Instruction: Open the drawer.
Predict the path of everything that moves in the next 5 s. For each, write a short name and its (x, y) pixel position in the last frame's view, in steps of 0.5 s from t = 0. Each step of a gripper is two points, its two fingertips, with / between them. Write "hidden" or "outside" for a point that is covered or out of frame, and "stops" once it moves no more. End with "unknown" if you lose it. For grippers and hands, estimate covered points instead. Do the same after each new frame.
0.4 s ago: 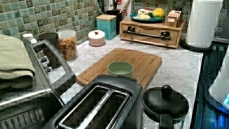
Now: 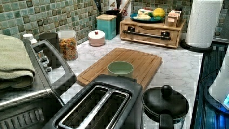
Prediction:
black robot gripper: (100, 12)/(118, 9) (108, 17)/(123, 13) (117, 22)/(129, 17) (125, 26)/(134, 19) (132, 25)/(139, 18) (138, 25)/(143, 18) (138, 32)/(144, 24) (139, 35)/(144, 27) (137, 39)/(142, 31) (138, 47)/(143, 38) (137, 48)/(143, 38)

